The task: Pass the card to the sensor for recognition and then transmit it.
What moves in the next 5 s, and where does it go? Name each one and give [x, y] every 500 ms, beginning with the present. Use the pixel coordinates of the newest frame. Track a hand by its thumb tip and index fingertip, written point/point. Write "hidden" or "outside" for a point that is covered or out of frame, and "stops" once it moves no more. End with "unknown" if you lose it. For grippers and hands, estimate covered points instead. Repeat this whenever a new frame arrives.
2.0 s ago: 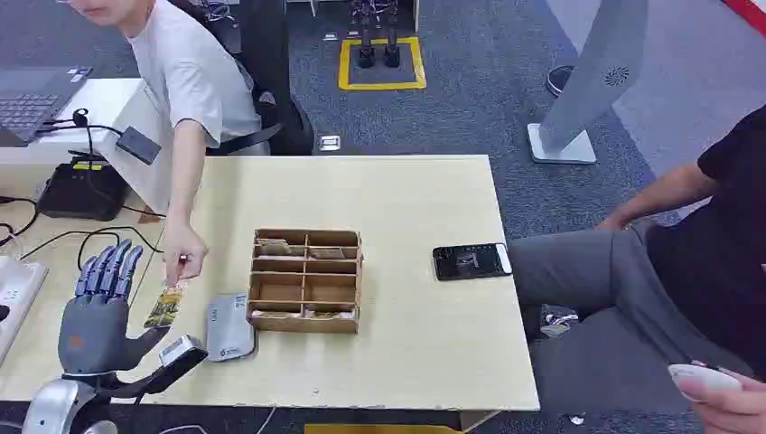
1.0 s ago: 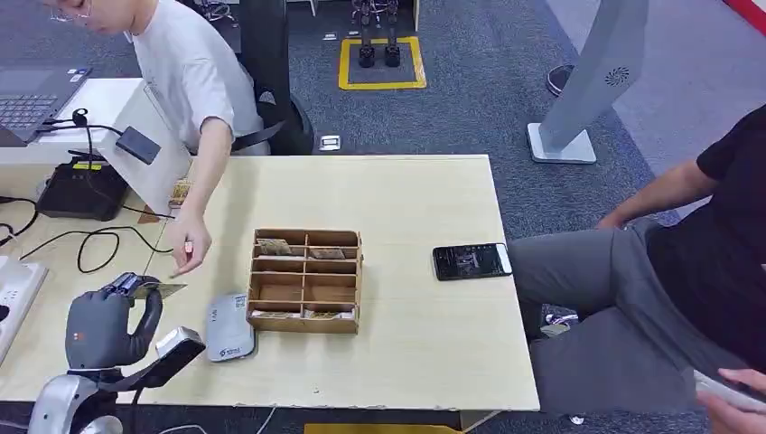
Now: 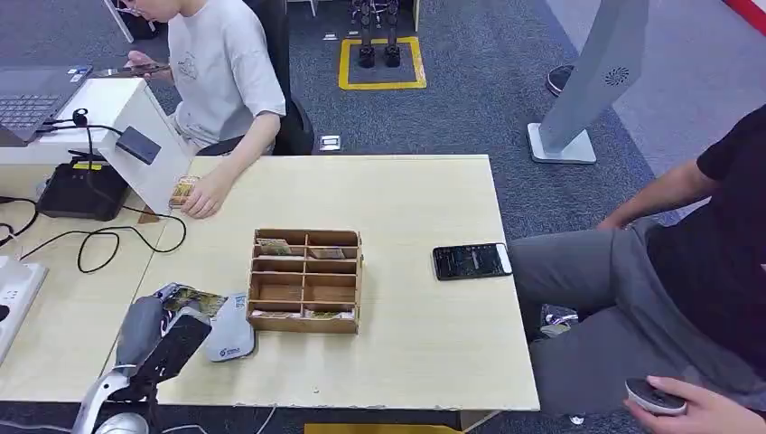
yellow-green picture card: [200, 301] [203, 304] [204, 314] [207, 318] [206, 320] [207, 309] [199, 274] [183, 233] [179, 206] [184, 189] [197, 180]
white and black handheld controller: [656, 397] [645, 408] [639, 415] [630, 415] [623, 402] [644, 385] [655, 357] [628, 329] [621, 313] [636, 310] [692, 288]
robot hand: [188, 306]/[180, 289] [191, 308]/[183, 291] [193, 317]/[185, 301] [197, 320]/[189, 305] [203, 320]/[197, 306] [203, 312]/[197, 298] [189, 280]/[178, 266] [176, 236]/[162, 226] [173, 210]/[168, 199] [179, 207]/[152, 176] [204, 227]/[153, 166]
white-shirted person's right hand (image side): [183, 205]/[183, 213] [184, 202]/[184, 211] [186, 201]/[186, 211] [187, 202]/[187, 212] [187, 203]/[188, 213] [184, 202]/[186, 212] [182, 200]/[184, 210] [187, 195]/[188, 210] [196, 183]/[198, 210] [204, 183]/[206, 197] [215, 183]/[210, 191]
white-shirted person's left hand (image side): [130, 54]/[124, 68] [149, 43]/[142, 54] [147, 41]/[145, 53] [144, 40]/[145, 53] [146, 40]/[145, 52] [146, 42]/[146, 54] [144, 49]/[146, 63] [142, 64]/[145, 78] [142, 77]/[147, 92] [136, 70]/[140, 84] [134, 63]/[137, 76]
black-shirted person's right hand (image side): [649, 379]/[626, 403] [637, 390]/[618, 415] [630, 397]/[613, 422] [621, 398]/[605, 423] [613, 386]/[597, 412] [638, 365]/[615, 391] [648, 335]/[624, 361] [620, 310]/[599, 332] [624, 296]/[595, 311] [634, 293]/[607, 309] [695, 274]/[665, 287]

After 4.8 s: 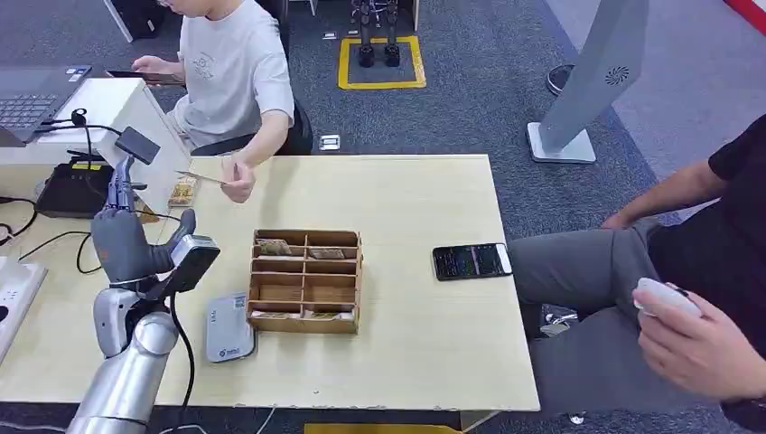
yellow-green picture card: [201, 177] [191, 184] [185, 189] stops
white and black handheld controller: [668, 300] [728, 271] [750, 259] [718, 276] [696, 293] [684, 302] [678, 303] [671, 305] [664, 312] [658, 317] hidden
robot hand: [189, 212]/[130, 158] [227, 249]/[186, 178] [271, 302]/[257, 220] [298, 344]/[314, 269] [289, 341]/[309, 277] [282, 345]/[302, 280] [280, 345]/[298, 279] [278, 344]/[293, 277] [281, 344]/[294, 278] [279, 330]/[285, 284] [275, 321]/[281, 298]
white-shirted person's right hand (image side): [227, 180]/[223, 187] [195, 187]/[190, 196] [175, 192]/[170, 202] [178, 182]/[171, 198] [185, 171]/[176, 189] [181, 179]/[175, 190] [178, 181]/[173, 194] [175, 182]/[172, 198] stops
black-shirted person's right hand (image side): [671, 285]/[634, 294] [729, 258]/[712, 278] [756, 249]/[735, 267] [732, 270]/[688, 272] [709, 287]/[666, 289] [698, 296]/[655, 299] [692, 298]/[649, 300] [686, 300]/[643, 301] [679, 307]/[638, 311] [674, 311]/[636, 317] outside

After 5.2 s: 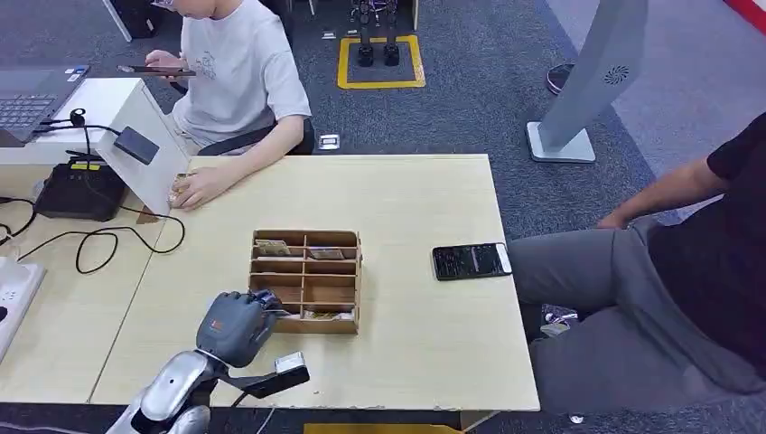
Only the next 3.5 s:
beige printed card: [276, 314] [260, 284] [169, 185] [175, 161] [178, 151] [172, 185] [180, 184] [186, 186]
white and black handheld controller: hidden hidden [706, 277] [732, 349] [753, 406] hidden hidden hidden
robot hand: [273, 318]/[279, 303] [249, 282]/[253, 266] [157, 183]/[159, 169] [166, 167]/[165, 143] [157, 175]/[139, 137] [89, 261]/[14, 198] outside outside
white-shirted person's right hand (image side): [177, 185]/[171, 201] [175, 182]/[171, 197] [174, 153]/[166, 170] [185, 155]/[181, 169] [189, 161]/[187, 172] [171, 180]/[166, 191] [175, 189]/[172, 199] [178, 191]/[175, 200]
white-shirted person's left hand (image side): [147, 59]/[147, 73] [146, 60]/[148, 76] [141, 78]/[146, 91] [143, 84]/[147, 96] [141, 83]/[146, 96] [130, 59]/[135, 72] [137, 44]/[141, 57] [146, 42]/[148, 55]
black-shirted person's right hand (image side): outside outside [728, 271]/[674, 279] [748, 334]/[713, 355] [764, 385]/[744, 415] outside outside outside
black-shirted person's left hand (image side): [614, 228]/[596, 228] [619, 228]/[601, 228] [619, 228]/[601, 228] [617, 226]/[599, 226] [615, 225]/[596, 224] [608, 226]/[589, 225] [603, 227]/[585, 223] [585, 228]/[576, 216]

